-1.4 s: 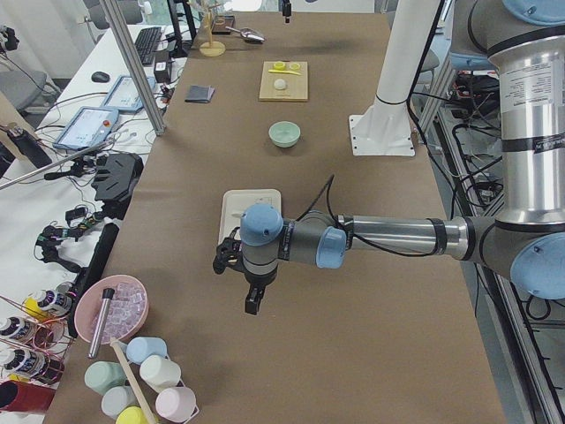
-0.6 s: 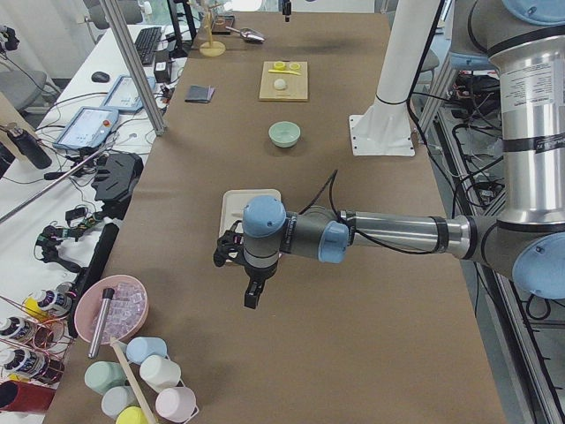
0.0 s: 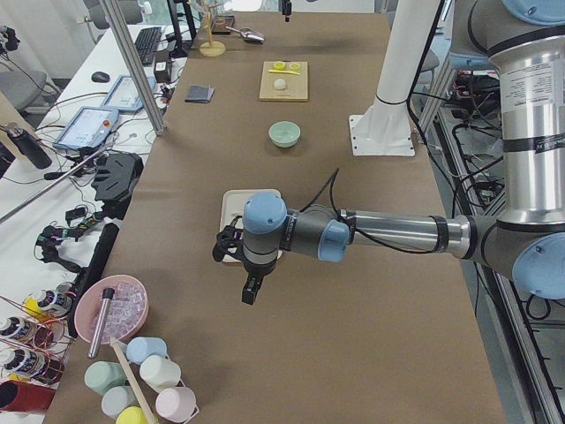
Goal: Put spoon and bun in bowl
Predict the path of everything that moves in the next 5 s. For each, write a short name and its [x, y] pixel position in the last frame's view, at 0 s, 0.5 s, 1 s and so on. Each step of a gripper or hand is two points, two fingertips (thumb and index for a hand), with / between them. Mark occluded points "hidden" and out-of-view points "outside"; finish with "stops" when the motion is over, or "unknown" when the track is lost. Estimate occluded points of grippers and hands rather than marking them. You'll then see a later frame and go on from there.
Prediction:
white spoon: [248, 215] [248, 215] [248, 215] [248, 215] [248, 215] [248, 215] [250, 213] [256, 201] [267, 165] [279, 128] [280, 126]
human hand on the left: outside outside outside [72, 67]/[78, 75] [83, 69]/[88, 76] [94, 70]/[99, 78] [102, 72]/[107, 79] stops
human hand on the right: outside outside outside outside outside outside [138, 46]/[144, 43] [135, 49]/[140, 48] [127, 49]/[133, 48] [119, 49]/[125, 49] [137, 39]/[143, 37]
robot's left gripper: [251, 299]/[263, 270] [256, 293]/[268, 264] [251, 281]/[262, 253] [236, 245]/[245, 219] [236, 222]/[244, 203] [237, 221]/[244, 207] [242, 221]/[248, 209] [248, 205]/[250, 202] [256, 162]/[257, 159] [277, 131]/[277, 128] [276, 126]/[277, 122]
robot's right gripper: [288, 22]/[286, 15] [288, 23]/[284, 16] [284, 21]/[282, 15] [280, 27]/[279, 22] [278, 44]/[277, 39] [279, 61]/[277, 55] [280, 63]/[278, 57] [279, 63]/[278, 57] [277, 68]/[275, 61] [276, 71]/[275, 64] [276, 73]/[275, 66]

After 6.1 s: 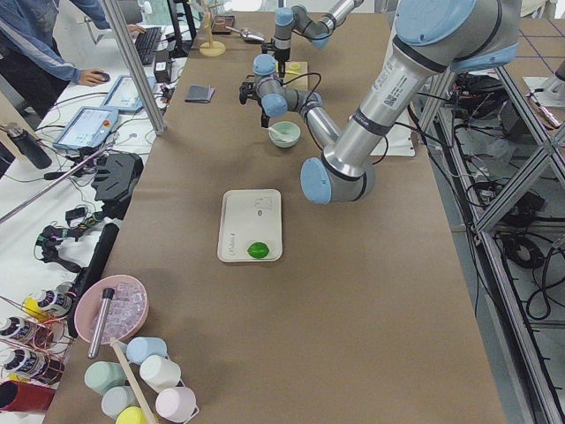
human hand on the right: [138, 33]/[146, 31] [128, 35]/[135, 33] [119, 38]/[125, 36] [114, 40]/[119, 38] stops
robot's left gripper: [266, 128]/[270, 111] [257, 141]/[262, 122] [246, 172]/[254, 151] [243, 178]/[252, 157] [240, 184]/[249, 162] [234, 220]/[247, 197] [239, 252]/[256, 228] [254, 264]/[270, 239] [254, 269]/[269, 243] [247, 264]/[263, 239] [247, 264]/[264, 239]
robot's right gripper: [281, 83]/[281, 82] [278, 81]/[278, 80] [283, 106]/[283, 105] [287, 121]/[288, 115] [279, 82]/[281, 75] [271, 46]/[269, 38] [277, 22]/[273, 16] [278, 17]/[275, 11] stops

